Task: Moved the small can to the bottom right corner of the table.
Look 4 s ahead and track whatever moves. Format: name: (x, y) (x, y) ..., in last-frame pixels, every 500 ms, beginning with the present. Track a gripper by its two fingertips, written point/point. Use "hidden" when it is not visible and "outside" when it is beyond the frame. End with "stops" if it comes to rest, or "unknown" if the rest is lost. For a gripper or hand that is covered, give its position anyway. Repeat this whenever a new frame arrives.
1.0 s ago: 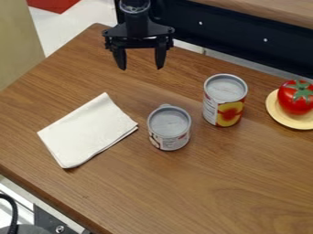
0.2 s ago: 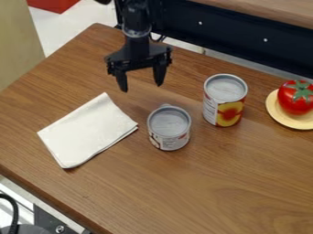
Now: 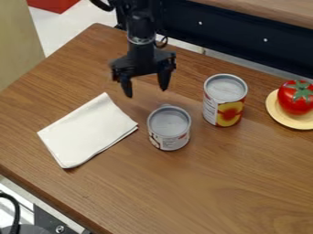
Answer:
small tin can: (169, 128) (169, 128) (168, 129) (169, 137) (180, 155) (193, 170) (203, 184) (211, 195) (211, 195)
black robot gripper: (130, 97)/(164, 90) (138, 104)/(170, 95) (141, 117)/(174, 106) (143, 133)/(174, 118) (153, 153)/(184, 134) (164, 167)/(195, 148) (173, 179)/(206, 160) (176, 183)/(210, 166) (151, 154)/(187, 141)

